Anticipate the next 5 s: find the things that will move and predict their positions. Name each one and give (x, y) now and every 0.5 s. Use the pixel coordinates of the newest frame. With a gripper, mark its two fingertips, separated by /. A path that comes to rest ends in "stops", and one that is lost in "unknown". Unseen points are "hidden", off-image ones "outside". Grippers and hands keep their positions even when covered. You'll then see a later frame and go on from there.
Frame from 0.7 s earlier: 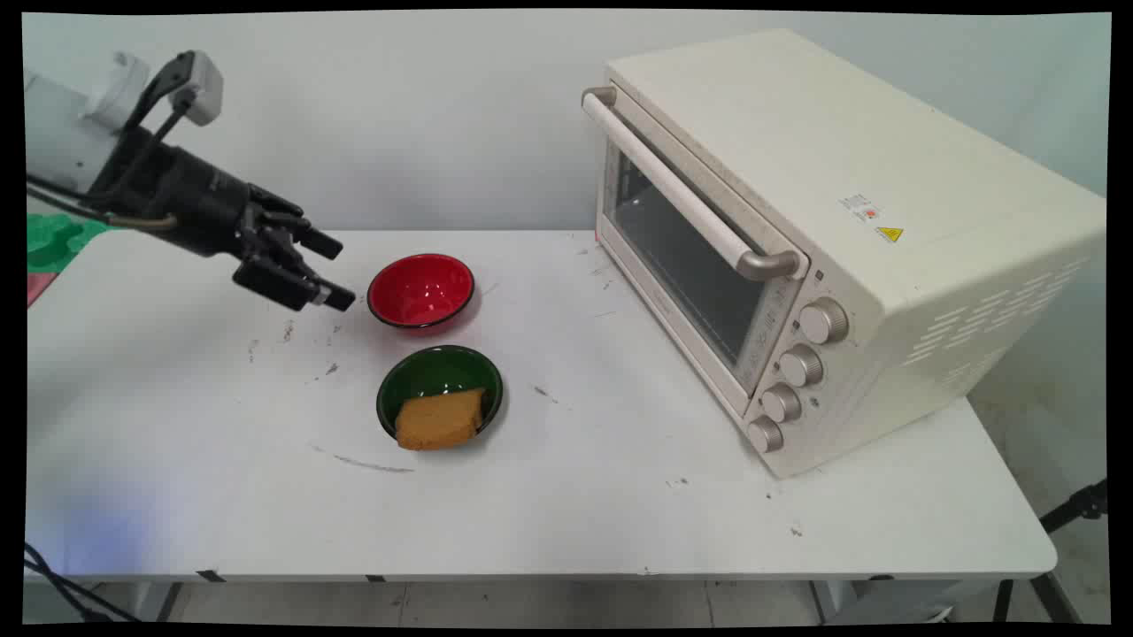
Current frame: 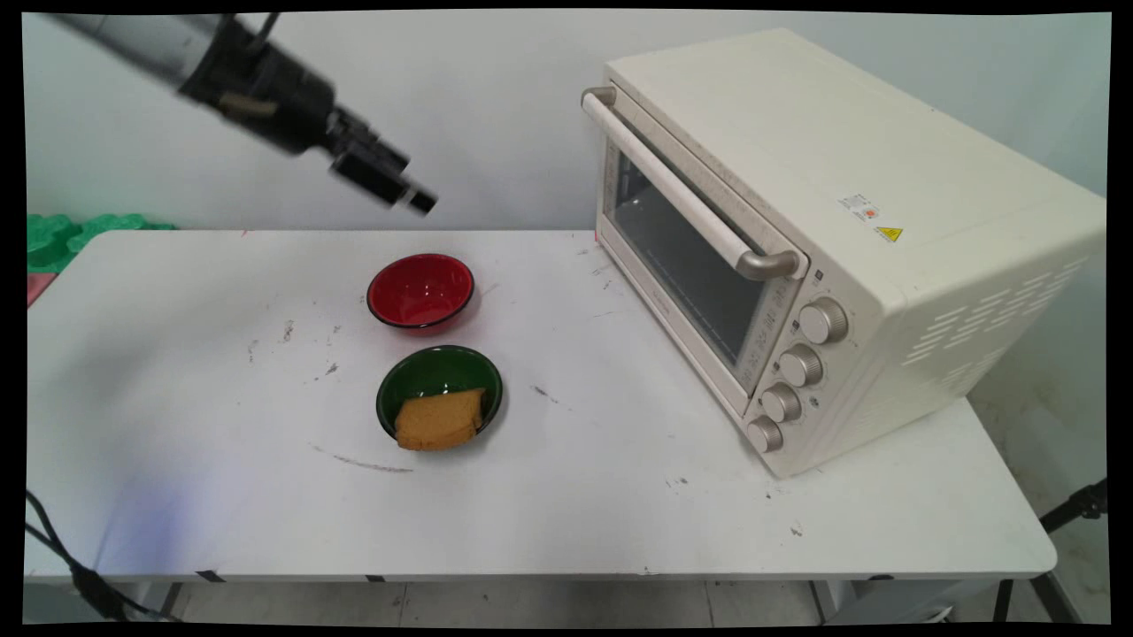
toaster oven door with handle: (685, 244) (685, 244) (685, 244) (685, 244) (685, 244) (684, 245) (679, 248) (671, 252) (653, 263) (632, 279) (616, 293)
black robot gripper: (430, 207)/(432, 198) (526, 149)/(529, 140) (616, 101)/(619, 92) (659, 116)/(655, 107) (670, 134)/(665, 126) (668, 149)/(663, 142) (660, 165)/(655, 157) (646, 180)/(641, 173) (615, 204)/(610, 196) (581, 238)/(576, 228) (555, 265)/(552, 256)

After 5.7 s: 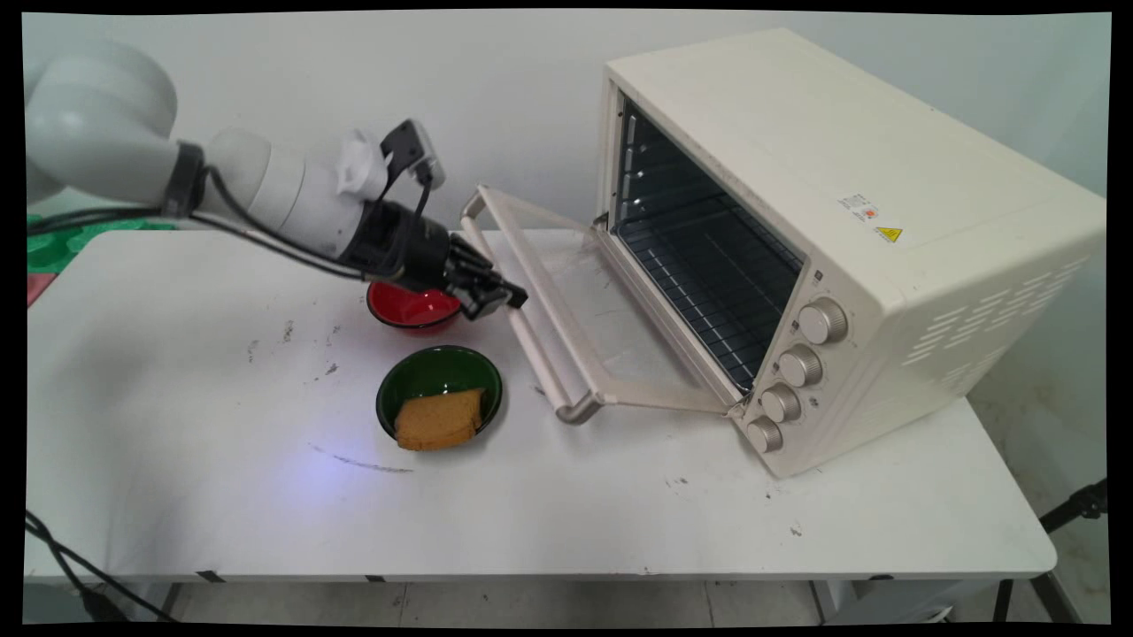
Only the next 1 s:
black robot gripper: (521, 303)/(521, 292) (513, 317)/(513, 307) (508, 326)/(508, 317)

